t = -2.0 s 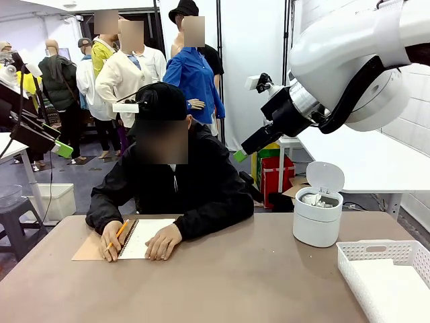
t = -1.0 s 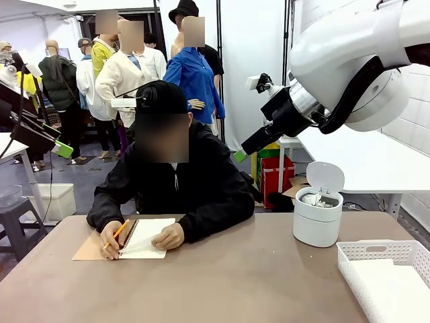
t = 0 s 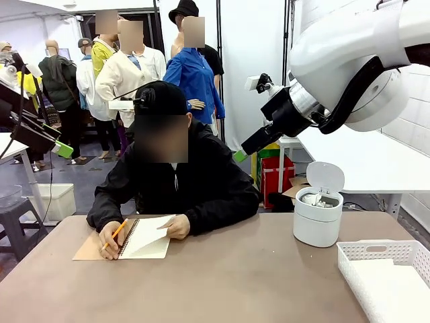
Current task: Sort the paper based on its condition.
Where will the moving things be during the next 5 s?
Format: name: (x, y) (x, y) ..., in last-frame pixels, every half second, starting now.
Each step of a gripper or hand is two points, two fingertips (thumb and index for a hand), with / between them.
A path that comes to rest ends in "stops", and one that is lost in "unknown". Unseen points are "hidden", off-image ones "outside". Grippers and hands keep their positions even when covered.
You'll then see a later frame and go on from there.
white notebook sheet: (148, 234) (148, 226) (163, 220) (159, 219) (150, 216) (181, 212) (207, 214) (227, 215) stops
orange pencil: (115, 234) (114, 235) (114, 234) (116, 228) (115, 212) (113, 217) (111, 216) (114, 217) (134, 228) (137, 230) (136, 231)
hand on the left: (121, 243)/(118, 256) (121, 243)/(118, 256) (120, 242)/(114, 257) (123, 236)/(114, 250) (127, 221)/(117, 226) (123, 220)/(111, 224) (121, 219)/(110, 219) (123, 220)/(115, 220) (141, 232)/(139, 239) (144, 235)/(143, 244) (143, 236)/(142, 244)
hand on the right: (159, 228)/(165, 234) (160, 225)/(165, 231) (176, 221)/(173, 228) (174, 220)/(172, 226) (176, 209)/(174, 222) (194, 211)/(190, 220) (205, 212)/(198, 221) (215, 212)/(205, 221) (217, 213)/(205, 221) stops
robot's right gripper: (254, 150)/(236, 159) (254, 150)/(236, 159) (254, 150)/(236, 159) (254, 150)/(236, 159) (254, 150)/(236, 159) (254, 150)/(236, 159) (254, 150)/(236, 159) (254, 150)/(236, 159) (257, 151)/(238, 158) (271, 163)/(247, 153) (278, 185)/(255, 167)

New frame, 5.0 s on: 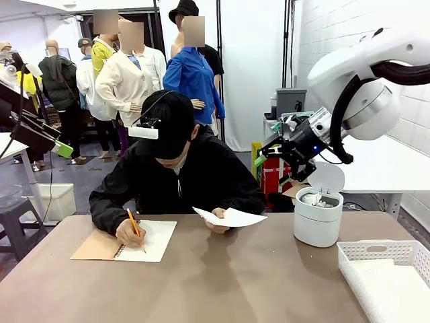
orange pencil: (136, 231) (135, 231) (134, 230) (129, 226) (131, 224) (140, 225) (140, 225) (138, 225) stops
hand on the left: (143, 236)/(142, 244) (142, 235)/(140, 244) (141, 235)/(139, 244) (136, 231)/(134, 240) (139, 229)/(136, 237) (146, 228)/(144, 236) (146, 228)/(145, 236) (144, 229)/(144, 237) stops
robot's right gripper: (278, 185)/(255, 167) (278, 189)/(255, 171) (279, 198)/(257, 179) (273, 212)/(254, 188) (262, 225)/(245, 198) (251, 226)/(238, 197) (243, 230)/(232, 205) (236, 222)/(232, 213) (234, 217)/(234, 217) (232, 214)/(232, 214) (226, 201)/(226, 200)

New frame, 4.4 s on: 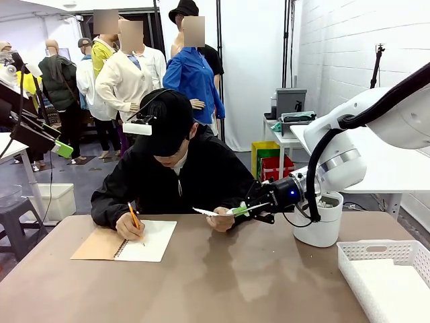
white notebook sheet: (230, 211) (229, 209) (245, 208) (274, 208) (303, 208) (325, 210) (342, 214) (359, 217) (390, 241) (400, 251) (393, 262)
hand on the left: (143, 228)/(142, 236) (143, 228)/(141, 236) (143, 212)/(141, 215) (145, 186)/(142, 181) (147, 160)/(143, 147) (146, 166)/(143, 155) (145, 192)/(142, 190) (143, 219)/(142, 226) (140, 224)/(138, 232) (146, 223)/(145, 230) (140, 223)/(138, 231)
hand on the right: (218, 211)/(207, 219) (216, 212)/(206, 220) (216, 213)/(205, 221) (215, 213)/(205, 221) (215, 214)/(204, 222) (205, 217)/(196, 225) (189, 223)/(182, 231) (173, 229)/(169, 236) stops
robot's right gripper: (233, 215)/(233, 215) (227, 202)/(226, 202) (233, 194)/(233, 194) (260, 194)/(260, 193) (291, 193)/(291, 193) (327, 199)/(327, 199) (346, 206)/(346, 206) (347, 206)/(346, 206) (384, 227)/(383, 227) (395, 241)/(395, 241) (389, 252)/(388, 252)

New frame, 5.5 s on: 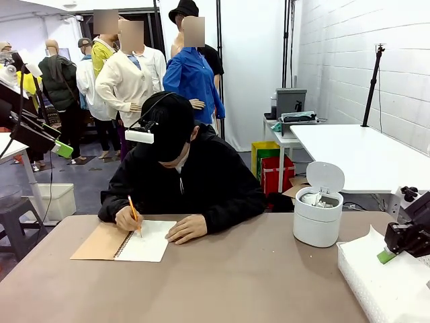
white notebook sheet: (389, 272) (390, 271) (393, 280) (396, 289) stops
orange pencil: (135, 217) (140, 217) (139, 216) (139, 216) (143, 216) (149, 215) (153, 215) (151, 214) (149, 214) (138, 212) (123, 214)
hand on the left: (141, 221)/(138, 228) (145, 221)/(143, 227) (145, 220)/(142, 227) (144, 220)/(142, 227) (148, 219)/(146, 227) (154, 219)/(152, 226) (158, 219)/(156, 225) (156, 218)/(155, 225) (155, 218)/(153, 225) (143, 217)/(139, 224) (129, 219)/(123, 227)
robot's right gripper: (382, 262)/(382, 262) (389, 264)/(381, 260) (417, 268)/(388, 257) outside/(401, 245) outside/(397, 232) (427, 228)/(392, 228) (422, 228)/(388, 229) (357, 221)/(333, 230) (293, 186)/(280, 200) (268, 151)/(254, 158) (252, 141)/(239, 148)

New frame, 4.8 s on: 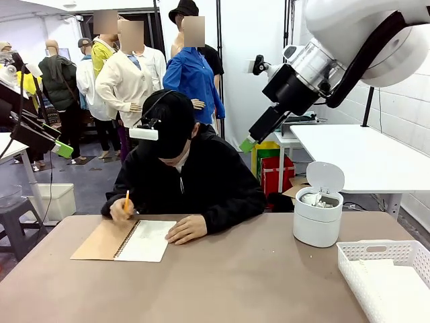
white notebook sheet: (146, 240) (146, 240) (147, 240) (148, 239) (148, 239) (148, 238) (147, 238) (146, 232) (147, 231) (155, 226) (160, 221)
orange pencil: (126, 207) (119, 223) (116, 234) (118, 236) (119, 235) (118, 235) (106, 237) stops
hand on the left: (132, 212)/(126, 218) (125, 230)/(120, 242) (121, 243)/(118, 256) (123, 244)/(121, 256) (124, 243)/(122, 255) (124, 242)/(122, 253) (114, 239)/(113, 256) stops
hand on the right: (170, 231)/(166, 238) (155, 239)/(152, 251) (147, 243)/(142, 257) (147, 242)/(141, 255) (148, 242)/(142, 256) (147, 242)/(140, 254) (146, 238)/(145, 246) (152, 234)/(150, 239) (155, 227)/(156, 235) (165, 223)/(164, 230) (171, 222)/(167, 227)
robot's right gripper: (257, 143)/(243, 150) (254, 142)/(240, 149) (249, 133)/(234, 142) (245, 127)/(230, 138) stops

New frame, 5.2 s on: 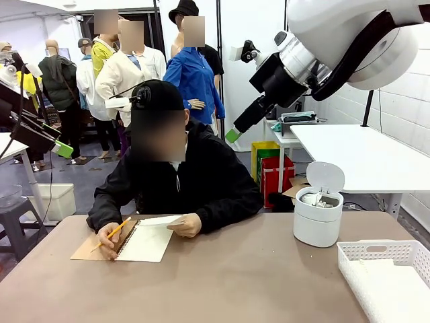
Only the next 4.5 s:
white notebook sheet: (160, 221) (140, 225) (187, 230) (202, 219) (207, 206) (210, 196) (213, 196) (216, 197) stops
orange pencil: (111, 235) (114, 224) (116, 222) (116, 221) (117, 221) (118, 221) (136, 221) stops
hand on the left: (116, 240)/(116, 256) (122, 229)/(114, 235) (125, 226)/(116, 230) (125, 224)/(116, 228) (126, 224)/(119, 229) (128, 225)/(120, 230) (142, 225)/(142, 233) stops
hand on the right: (171, 222)/(167, 227) (169, 208)/(168, 222) (194, 211)/(189, 222) (208, 212)/(202, 222) (210, 207)/(201, 217) (212, 201)/(202, 211) (213, 201)/(202, 212) stops
robot's right gripper: (244, 128)/(228, 139) (244, 128)/(228, 139) (244, 128)/(228, 139) (244, 128)/(228, 139) (244, 128)/(228, 139) (244, 128)/(228, 139) (250, 139)/(233, 147) (276, 178)/(254, 175) (289, 194)/(261, 184) (287, 198)/(258, 186)

